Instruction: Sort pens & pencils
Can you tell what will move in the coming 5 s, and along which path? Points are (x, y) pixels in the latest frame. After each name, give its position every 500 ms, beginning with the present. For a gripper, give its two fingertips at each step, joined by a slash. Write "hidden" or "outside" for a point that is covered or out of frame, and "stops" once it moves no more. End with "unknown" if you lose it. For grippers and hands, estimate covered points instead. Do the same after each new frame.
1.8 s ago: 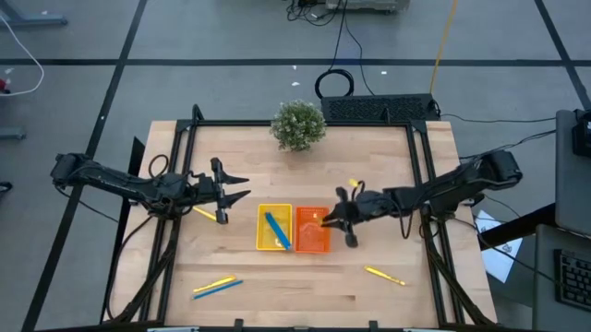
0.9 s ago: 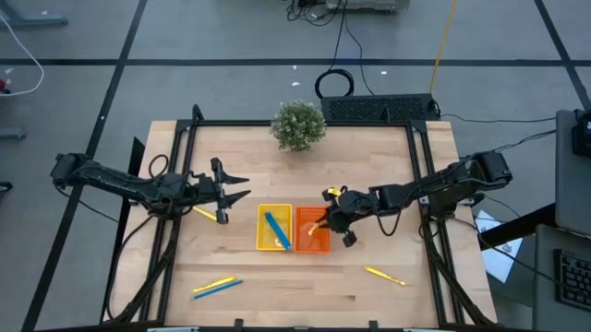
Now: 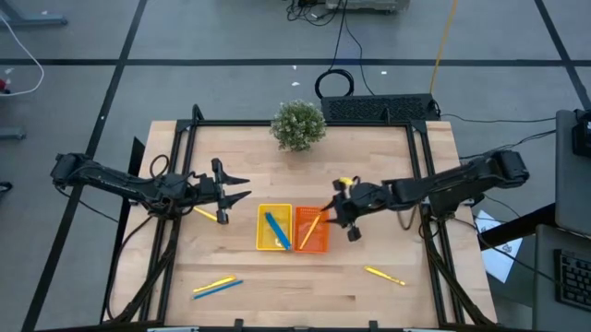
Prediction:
yellow pen: (204, 213) (204, 213) (204, 213) (204, 213) hidden hidden hidden hidden (208, 220) (216, 217) (240, 191)
robot's left gripper: (250, 181)/(251, 192) (248, 176)/(251, 186) (246, 174)/(248, 184) (246, 182)/(247, 191) (216, 219)/(219, 226) (219, 212)/(221, 220) (215, 206)/(218, 214) (215, 209)/(216, 218) (221, 215)/(222, 218) (228, 214)/(228, 215) (254, 171)/(255, 173)
robot's right gripper: (323, 220)/(321, 211) (341, 170)/(344, 163) (338, 176)/(340, 169) stops

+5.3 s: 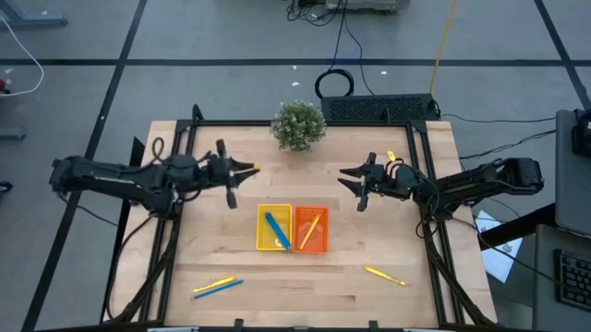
yellow pen: (256, 172) (256, 179) (265, 183) (284, 191) (296, 196) (297, 195) (298, 195) (301, 195) (319, 191) (324, 189) (324, 189)
robot's left gripper: (259, 166)/(259, 168) (258, 175)/(258, 177) (264, 179)/(264, 181) (290, 188)/(290, 190) (298, 192)/(298, 195) (298, 190)/(298, 192) (300, 190)/(300, 193) (294, 182)/(293, 195) (260, 170)/(261, 186) (247, 172)/(248, 188) (247, 172)/(248, 187)
robot's right gripper: (337, 178)/(339, 171) (337, 178)/(339, 171) (331, 191)/(332, 182) (303, 206)/(302, 190) (296, 209)/(295, 194) (296, 206)/(295, 198) (296, 203)/(296, 202) (298, 203)/(298, 201) (317, 198)/(317, 197) stops

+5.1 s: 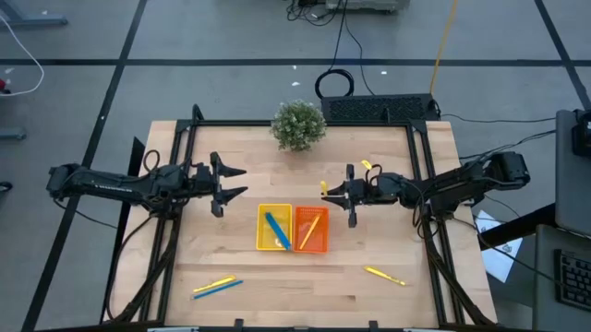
yellow pen: (324, 189) (324, 191) (322, 201) (317, 218) (310, 222) (304, 216) stops
robot's right gripper: (321, 196)/(321, 195) (321, 197)/(321, 196) (322, 206)/(322, 205) (318, 219)/(317, 218) (314, 221)/(314, 219) (315, 222)/(314, 218) (314, 222)/(312, 216) (308, 202)/(308, 195) (301, 187)/(301, 187) (289, 190)/(289, 190) (290, 194)/(290, 194)

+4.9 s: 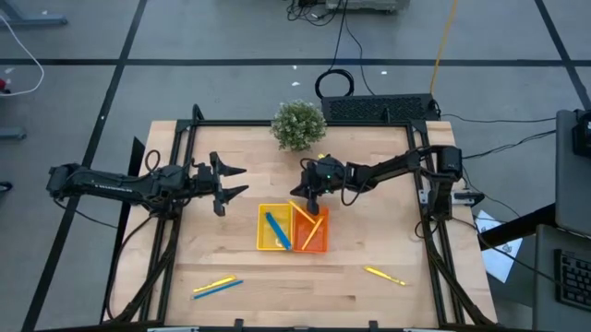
yellow pen: (302, 212) (303, 218) (308, 231) stops
robot's right gripper: (290, 193)/(290, 193) (291, 207)/(291, 207) (293, 219)/(293, 219) (303, 221)/(303, 221) (342, 194)/(342, 194) (353, 188)/(353, 188) (349, 205)/(348, 199) (348, 244)/(347, 234) (371, 276)/(372, 268) stops

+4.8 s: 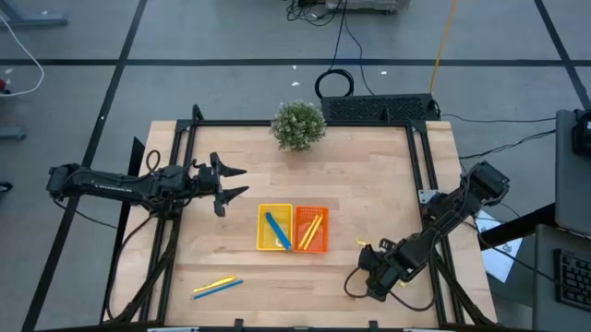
yellow pen: (384, 276) hidden hidden (389, 272) (388, 272) (387, 273) (386, 274) (386, 274) (387, 275) (379, 267) (367, 253)
robot's right gripper: (372, 280)/(374, 272) (371, 278)/(373, 270) (384, 267)/(386, 263) (401, 269)/(409, 264) (395, 263)/(404, 259) (388, 263)/(397, 261) (391, 260)/(397, 259) (388, 255)/(389, 254) (386, 255)/(386, 255) (384, 252)/(384, 252) (377, 248)/(377, 248)

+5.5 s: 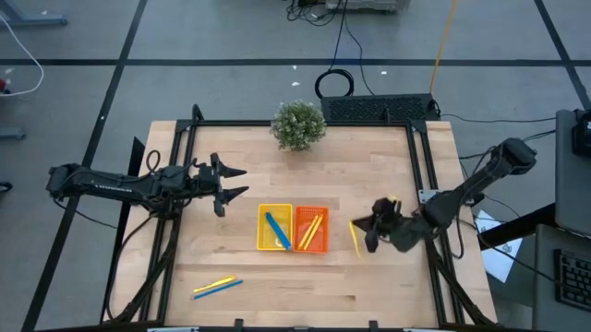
yellow pen: (355, 239) (332, 187) (331, 188) (331, 188) (317, 217) (312, 227) stops
robot's left gripper: (247, 172)/(249, 187) (250, 165)/(251, 179) (267, 178)/(266, 194) (267, 178)/(267, 194) (263, 178)/(262, 193) (263, 178)/(263, 194) (263, 179)/(263, 195) (263, 180)/(263, 196) (260, 179)/(260, 194) (242, 169)/(244, 184) (242, 171)/(244, 186)
robot's right gripper: (354, 223)/(354, 223) (337, 175)/(337, 175) (335, 176)/(335, 176) (334, 177)/(334, 177) (311, 205)/(311, 205) (306, 220)/(306, 220) (306, 221)/(306, 220) (307, 225)/(305, 214) (315, 214)/(314, 203) (323, 200)/(324, 189) (326, 200)/(326, 189)

